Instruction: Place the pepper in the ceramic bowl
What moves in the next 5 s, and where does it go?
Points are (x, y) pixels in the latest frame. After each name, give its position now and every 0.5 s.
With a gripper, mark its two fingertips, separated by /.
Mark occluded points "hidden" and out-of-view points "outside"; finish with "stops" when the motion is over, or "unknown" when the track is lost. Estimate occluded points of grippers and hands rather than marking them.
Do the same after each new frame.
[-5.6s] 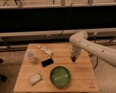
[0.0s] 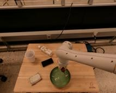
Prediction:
dark red pepper: (63, 70) (63, 70) (63, 70) (63, 70) (62, 70) (62, 70) (62, 70) (62, 71) (62, 73) (62, 75) (62, 76)
robot's right gripper: (63, 70)/(62, 70) (62, 70)/(62, 71) (62, 70)/(62, 71) (62, 70)/(61, 71) (62, 71)/(61, 71) (62, 71)/(60, 71) (62, 71)/(60, 71) (63, 71)/(59, 72) (62, 74)/(61, 74) (61, 76)/(60, 76) (65, 76)/(57, 77)

